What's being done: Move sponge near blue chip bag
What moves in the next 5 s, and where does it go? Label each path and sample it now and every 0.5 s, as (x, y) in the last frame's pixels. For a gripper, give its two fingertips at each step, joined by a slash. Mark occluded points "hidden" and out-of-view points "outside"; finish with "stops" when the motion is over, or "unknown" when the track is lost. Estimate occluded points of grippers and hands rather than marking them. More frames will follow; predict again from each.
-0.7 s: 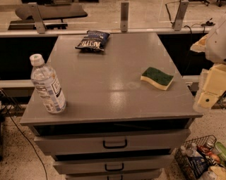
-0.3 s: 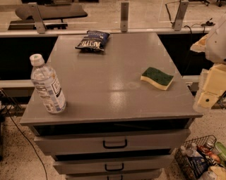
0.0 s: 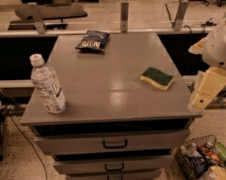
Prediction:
green and yellow sponge: (157, 78) (157, 78) (157, 78) (157, 78) (157, 78) (159, 74) (167, 57) (162, 56) (149, 52) (133, 47) (120, 45)
robot gripper with yellow fingers: (192, 109)/(189, 50) (169, 106)/(177, 56) (156, 102)/(170, 59) (150, 96)/(165, 62) (151, 88)/(161, 68) (154, 78)/(160, 66) (162, 62)/(168, 49) (157, 61)/(163, 48) (145, 56)/(150, 44) (129, 51)/(134, 40) (115, 49)/(120, 38)

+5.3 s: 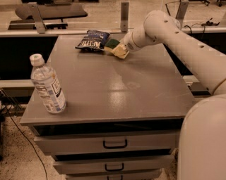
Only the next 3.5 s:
robot gripper with yellow fingers: (113, 52)/(118, 43) (112, 54)/(117, 45) (112, 54)/(117, 45) (110, 55)/(118, 44) (107, 59)/(120, 41) (117, 54)/(135, 32) (127, 48)/(150, 23) (134, 44)/(160, 17)

